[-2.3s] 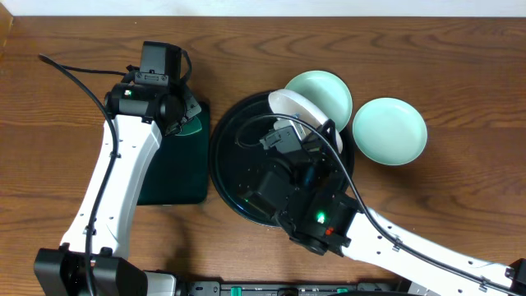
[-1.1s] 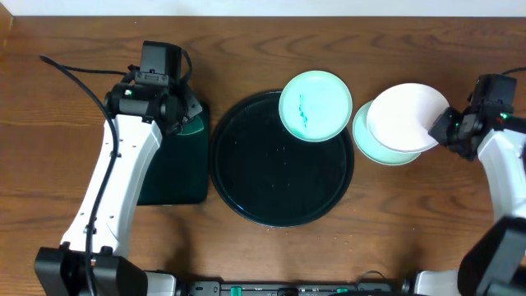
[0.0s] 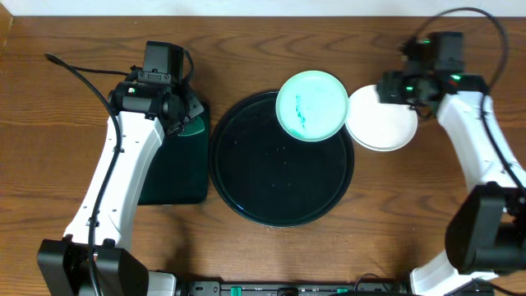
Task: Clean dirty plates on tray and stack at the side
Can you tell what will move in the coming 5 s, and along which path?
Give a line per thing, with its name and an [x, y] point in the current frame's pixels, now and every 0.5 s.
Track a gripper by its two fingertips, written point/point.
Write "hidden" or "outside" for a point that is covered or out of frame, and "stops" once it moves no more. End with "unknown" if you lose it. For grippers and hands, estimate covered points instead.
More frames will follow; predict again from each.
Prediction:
mint green plate: [312, 106] [312, 106] [307, 111] [287, 132] [278, 139] [275, 143] [272, 148] stops
green sponge: [191, 125] [191, 125] [191, 127] [190, 131] [189, 136] [189, 136] [190, 137] [197, 138] [199, 140] [204, 139] [221, 145]
robot's left gripper: [181, 111]/[183, 110] [181, 112]/[183, 111] [181, 113]/[183, 112] [181, 121]/[182, 120] [180, 122]/[182, 121] [180, 124]/[182, 123] [181, 124]/[183, 123] [191, 124]/[193, 123] [194, 126]/[196, 126] [195, 124]/[197, 124] [210, 123]/[212, 122]
robot's right gripper: [374, 87]/[396, 88] [332, 80]/[349, 76] [336, 97]/[336, 97] [317, 125]/[317, 125] [314, 131]/[314, 131] [313, 134]/[313, 134] [308, 141]/[308, 141] [311, 142]/[318, 142] [315, 124]/[322, 123] [311, 147]/[325, 146] [306, 150]/[310, 150]

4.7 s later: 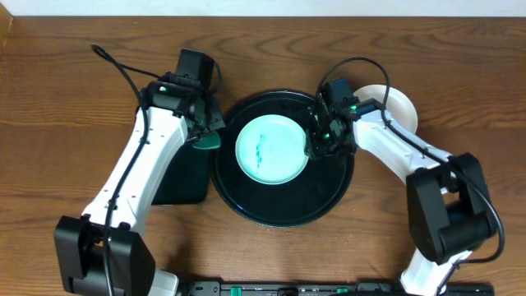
green sponge: [206, 139] [232, 150] [250, 157] [261, 159] [269, 159] [279, 160] [283, 163] [279, 171] [263, 162] [233, 135] [190, 115]
robot's left gripper: [202, 124]/[204, 124] [224, 131]/[226, 131] [256, 149]/[257, 149] [257, 148]/[258, 148] [258, 142]/[260, 142] [280, 155]/[282, 155] [269, 143]/[271, 144] [258, 162]/[260, 162] [270, 147]/[272, 148] [225, 127]/[227, 126] [179, 91]/[181, 90]
robot's right gripper: [306, 152]/[318, 151] [305, 150]/[305, 150] [305, 150]/[305, 150] [305, 150]/[305, 150] [306, 150]/[306, 150] [305, 149]/[305, 149] [305, 149]/[305, 149] [304, 150]/[304, 150] [303, 150]/[303, 150] [303, 150]/[303, 150] [316, 141]/[316, 141]

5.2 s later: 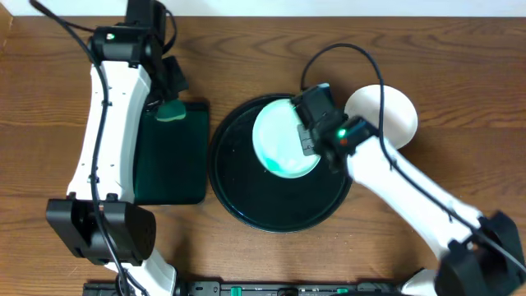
mint green plate: [287, 138] [299, 118] [302, 119] [279, 129] [342, 118] [379, 114] stops
green sponge: [171, 110] [168, 115] [168, 115] [167, 120] [167, 119] [166, 121] [168, 138] [168, 164] stops
robot's left gripper: [163, 95]/[165, 94] [160, 100]/[162, 99] [160, 101]/[162, 100] [160, 105]/[162, 105] [160, 104]/[162, 103] [160, 106]/[162, 105] [165, 120]/[167, 120] [157, 158]/[178, 153] [131, 117]/[164, 109] [122, 112]/[157, 102] [122, 112]/[157, 102]
robot's right gripper: [322, 128]/[322, 128] [323, 115]/[323, 115] [322, 118]/[322, 118] [317, 114]/[317, 114] [426, 105]/[426, 105] [405, 123]/[417, 129] [401, 77]/[441, 89] [367, 87]/[408, 90] [367, 95]/[409, 97] [406, 97]/[462, 95] [445, 140]/[514, 137]

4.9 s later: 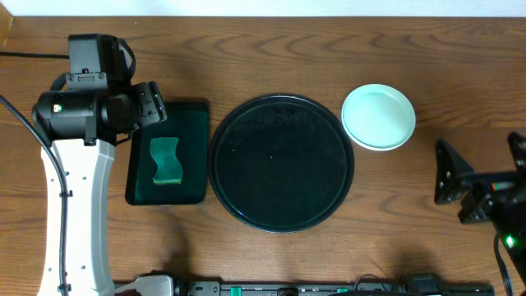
robot's left gripper: [122, 112]/[157, 102] [122, 112]/[157, 102] [122, 112]/[157, 102] [122, 112]/[157, 102] [122, 112]/[157, 102] [122, 112]/[157, 102] [116, 96]/[152, 87] [123, 123]/[160, 121] [137, 162]/[171, 160] [138, 170]/[172, 167] [138, 170]/[171, 167]
robot's right gripper: [440, 138]/[508, 134] [410, 120]/[467, 118] [388, 165]/[436, 160] [378, 171]/[423, 164] stops

